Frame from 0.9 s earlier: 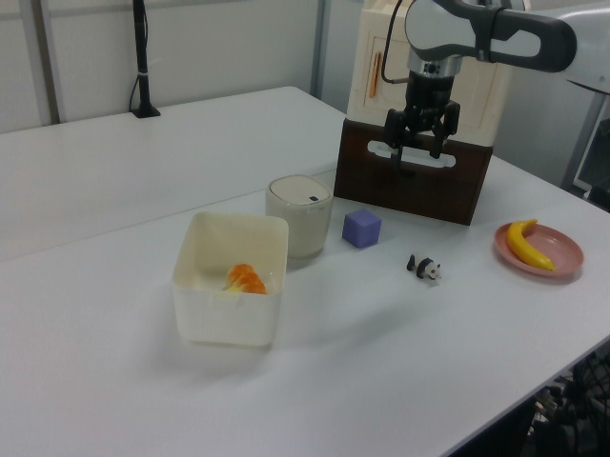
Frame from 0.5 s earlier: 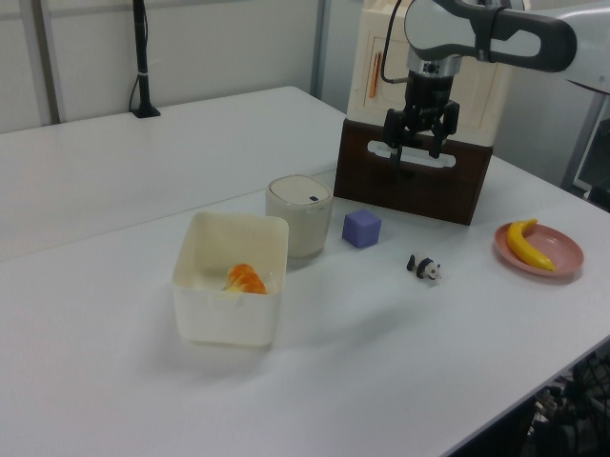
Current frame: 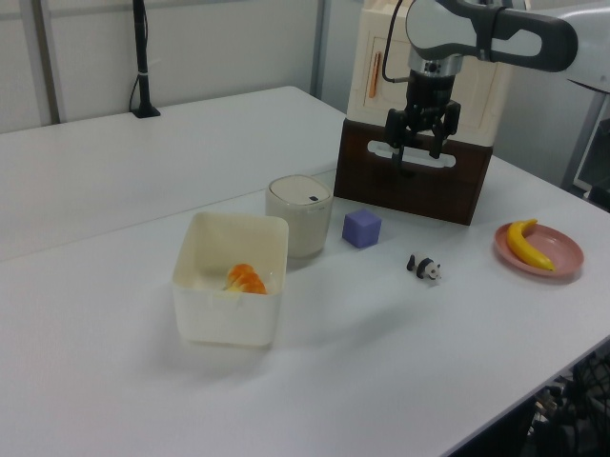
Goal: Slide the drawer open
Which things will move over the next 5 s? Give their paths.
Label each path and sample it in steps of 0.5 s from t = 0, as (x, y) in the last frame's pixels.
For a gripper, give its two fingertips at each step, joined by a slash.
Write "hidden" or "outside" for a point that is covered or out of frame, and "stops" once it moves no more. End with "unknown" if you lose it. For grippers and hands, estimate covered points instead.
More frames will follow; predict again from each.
gripper: (433, 156)/(397, 164) (427, 163)/(405, 169) (429, 153)/(417, 165) (426, 151)/(416, 166) (423, 166)/(410, 179) (417, 155)/(403, 168) (417, 146)/(404, 159) (418, 151)/(405, 164) (416, 158)/(403, 171) (413, 168)/(402, 181) (396, 186)/(386, 199)

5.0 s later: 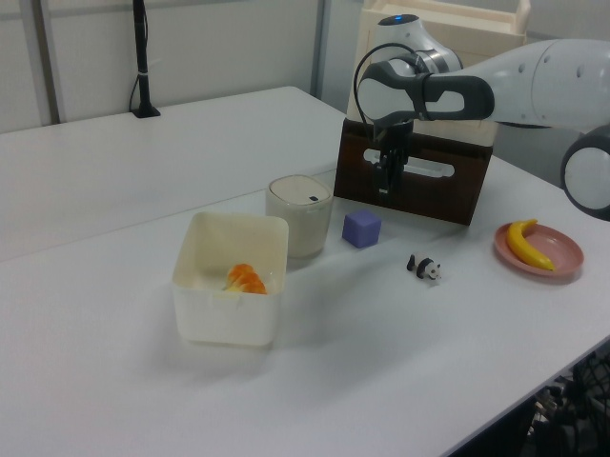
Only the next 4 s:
gripper: (396, 186)/(386, 199) (403, 167)/(392, 180) (409, 165)/(398, 179) (406, 172)/(395, 186) (401, 185)/(390, 200) (393, 193)/(383, 207) (389, 153)/(377, 167) (403, 163)/(374, 176) (408, 172)/(368, 179)

